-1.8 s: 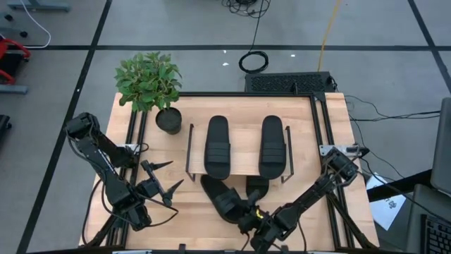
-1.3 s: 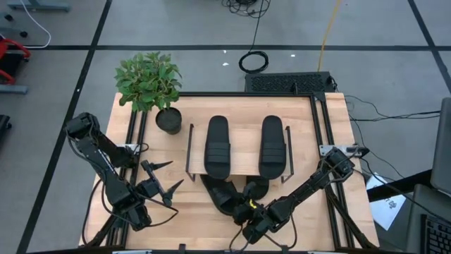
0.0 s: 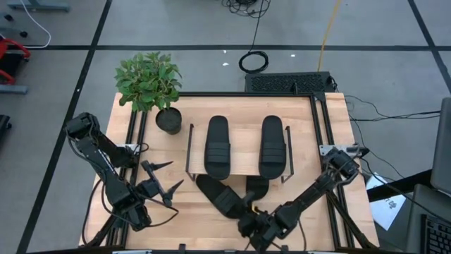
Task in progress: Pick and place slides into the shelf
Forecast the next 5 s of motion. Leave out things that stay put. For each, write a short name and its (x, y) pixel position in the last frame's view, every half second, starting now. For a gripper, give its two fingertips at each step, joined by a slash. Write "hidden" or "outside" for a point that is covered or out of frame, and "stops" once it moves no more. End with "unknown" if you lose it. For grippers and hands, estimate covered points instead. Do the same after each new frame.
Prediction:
black slide sandal: (221, 196) (221, 196) (221, 196) (221, 197) (222, 198) (228, 198) (231, 197) (232, 196) (230, 194) (227, 194) (227, 195)
robot's left gripper: (174, 162)/(184, 180) (179, 177)/(186, 197) (196, 200)/(195, 221) (208, 205)/(206, 225) (212, 197)/(213, 216) (215, 185)/(218, 203) (216, 182)/(220, 200) (214, 190)/(216, 209) stops
robot's right gripper: (231, 209)/(231, 200) (248, 211)/(247, 207) (249, 208)/(249, 208) (248, 201)/(248, 201) (244, 207)/(244, 207) (242, 213)/(242, 213) (240, 212)/(240, 212) (243, 208)/(243, 208) (243, 194)/(243, 194) (238, 192)/(238, 192) (236, 188)/(236, 188)

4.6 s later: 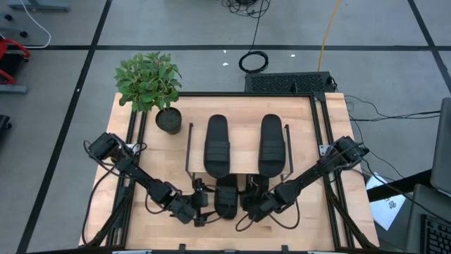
robot's left gripper: (216, 192)/(217, 211) (216, 192)/(216, 211) (215, 197)/(215, 216) (215, 198)/(214, 218) (214, 212)/(210, 232) (217, 213)/(213, 234) (219, 212)/(215, 232) (219, 216)/(213, 235) (216, 226)/(215, 227) (219, 215)/(219, 215) (224, 204)/(224, 204)
robot's right gripper: (238, 191)/(238, 191) (237, 190)/(237, 190) (240, 202)/(240, 202) (240, 226)/(240, 226) (235, 218)/(235, 218) (235, 217)/(235, 217) (235, 218)/(235, 218) (236, 220)/(236, 220) (236, 219)/(236, 219) (238, 218)/(238, 218) (237, 213)/(237, 213)

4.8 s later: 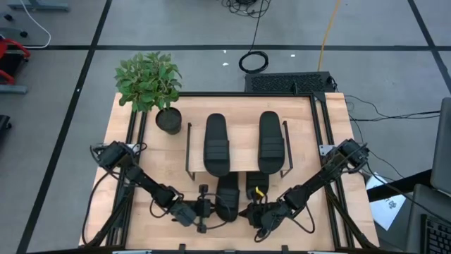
black slide sandal: (228, 195) (228, 189) (228, 182) stops
robot's left gripper: (222, 208)/(222, 208) (224, 203)/(224, 203) (226, 194)/(226, 194) (226, 195)/(226, 195) (222, 205)/(222, 205) (205, 194)/(205, 194) (182, 160)/(182, 160) (178, 153)/(178, 153) (196, 140)/(196, 140) (196, 140)/(196, 140) (200, 143)/(200, 143)
robot's right gripper: (238, 214)/(238, 214) (235, 207)/(235, 207) (233, 195)/(233, 195) (233, 195)/(233, 195) (240, 197)/(240, 197) (260, 204)/(260, 204) (283, 168)/(283, 168) (296, 152)/(296, 152) (278, 147)/(278, 147) (282, 139)/(282, 139) (281, 139)/(281, 139)

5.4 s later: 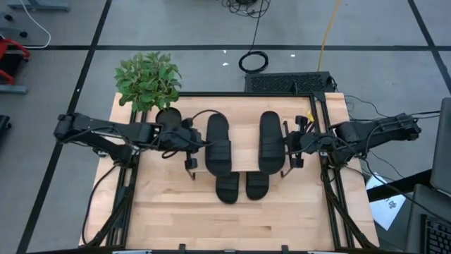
black slide sandal: (218, 145) (221, 145) (221, 145) (221, 145) (221, 145) (221, 145) (221, 144) (221, 144) (223, 145) (227, 147) (232, 148)
robot's left gripper: (207, 144)/(207, 144) (209, 144)/(209, 144) (210, 142)/(210, 142) (210, 148)/(210, 151) (211, 146)/(212, 162) (219, 146)/(219, 161) (217, 144)/(218, 155) (218, 151)/(217, 154) (218, 152)/(218, 153) (223, 151)/(223, 152) (233, 150)/(233, 150)
robot's right gripper: (280, 140)/(280, 140) (277, 141)/(277, 141) (269, 146)/(269, 146) (257, 152)/(257, 151) (255, 145)/(255, 137) (256, 144)/(258, 136) (257, 145)/(258, 136) (257, 149)/(258, 140) stops

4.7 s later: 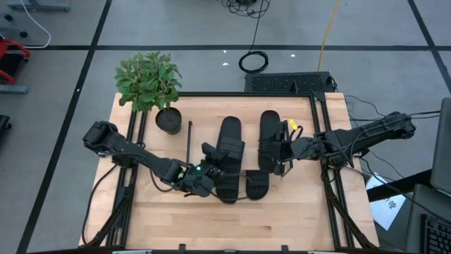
black slide sandal: (230, 148) (233, 148) (236, 148) (240, 148) (242, 148) stops
robot's left gripper: (228, 152)/(228, 153) (234, 150)/(234, 151) (237, 152)/(237, 152) (238, 151)/(238, 151) (241, 152)/(241, 152) (239, 150)/(239, 151) (243, 158)/(244, 160) (241, 155)/(243, 164) (241, 166)/(242, 177) (244, 188)/(244, 188) (245, 179)/(245, 179)

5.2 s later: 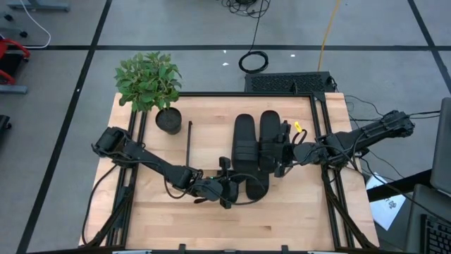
robot's left gripper: (245, 177)/(245, 177) (242, 188)/(242, 188) (224, 164)/(224, 164) (197, 143)/(197, 143) (183, 155)/(183, 155) (170, 143)/(170, 143) (173, 157)/(173, 157) (175, 154)/(175, 154) (170, 151)/(170, 151) (176, 154)/(176, 154) (176, 155)/(176, 155)
robot's right gripper: (259, 150)/(260, 142) (260, 154)/(260, 145) (273, 157)/(272, 156) (286, 145)/(286, 145) (293, 155)/(293, 155) (295, 153)/(295, 153) (294, 154)/(294, 154) (292, 157)/(292, 157) (292, 156)/(292, 156) (290, 157)/(290, 157) (286, 158)/(286, 158)

